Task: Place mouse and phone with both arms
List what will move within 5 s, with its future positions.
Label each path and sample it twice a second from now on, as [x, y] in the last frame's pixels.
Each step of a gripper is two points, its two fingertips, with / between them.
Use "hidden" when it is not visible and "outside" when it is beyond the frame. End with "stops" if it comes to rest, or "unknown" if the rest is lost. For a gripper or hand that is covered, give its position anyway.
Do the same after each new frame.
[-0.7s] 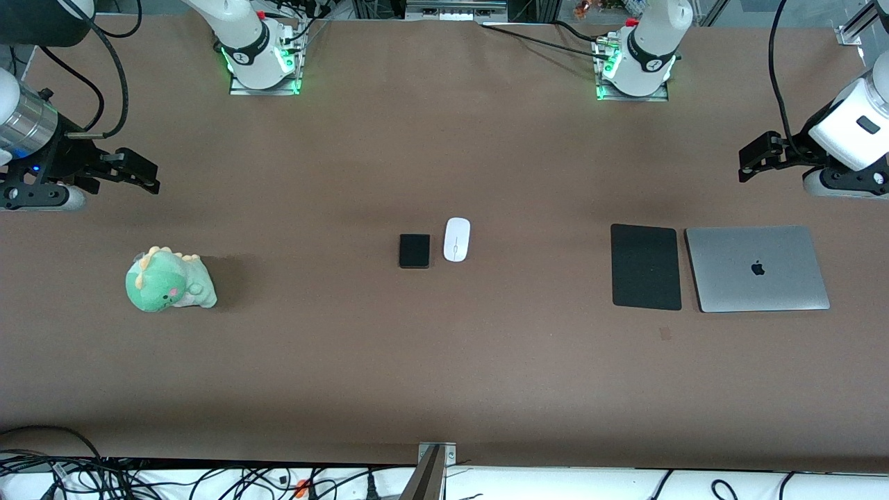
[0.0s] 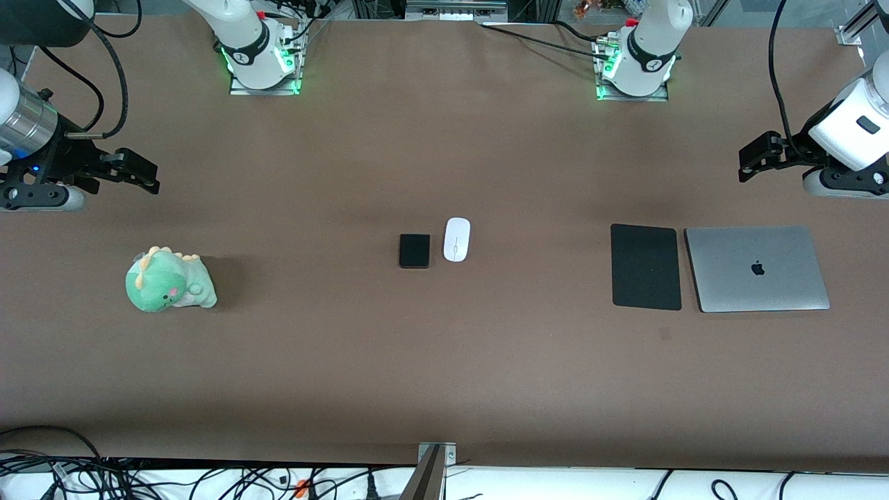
white computer mouse: [457, 239] [457, 239] [457, 239] [457, 239] [457, 239] [457, 239] hidden hidden hidden hidden [654, 271]
robot's left gripper: [743, 176]/[801, 180] [740, 173]/[798, 177] [732, 183]/[788, 187] [689, 182]/[740, 190] [593, 220]/[635, 234] [477, 241]/[515, 251] [440, 242]/[475, 248] [439, 240]/[470, 244] [456, 241]/[479, 243] [569, 261]/[595, 260] [636, 276]/[661, 278]
robot's right gripper: [101, 190]/[156, 190] [101, 190]/[155, 190] [100, 190]/[155, 190] [100, 190]/[155, 190] [99, 190]/[154, 190] [99, 191]/[154, 191] [93, 191]/[147, 192] [96, 197]/[150, 197] [97, 201]/[153, 196] [145, 208]/[198, 199] [270, 243]/[314, 238]

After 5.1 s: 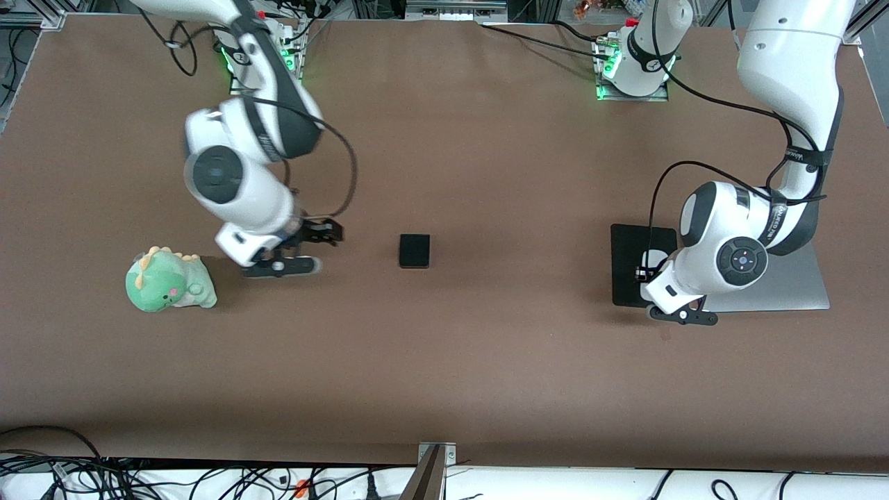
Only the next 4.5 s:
small black phone: [414, 250] [414, 250] [414, 250] [414, 250] [401, 255] [321, 269] [268, 277] stops
robot's left gripper: [638, 278]/[663, 281] [630, 276]/[653, 280] [643, 273]/[681, 278] [691, 244]/[737, 252] [729, 206]/[785, 217] [750, 189]/[813, 191] [746, 167]/[808, 170] stops
robot's right gripper: [288, 245]/[331, 241] [364, 253]/[402, 256] [393, 248]/[428, 250] [399, 245]/[433, 248] [395, 249]/[423, 250] [286, 273]/[318, 268] [249, 274]/[279, 269] [245, 275]/[278, 270] [215, 245]/[258, 241] [158, 199]/[206, 194]

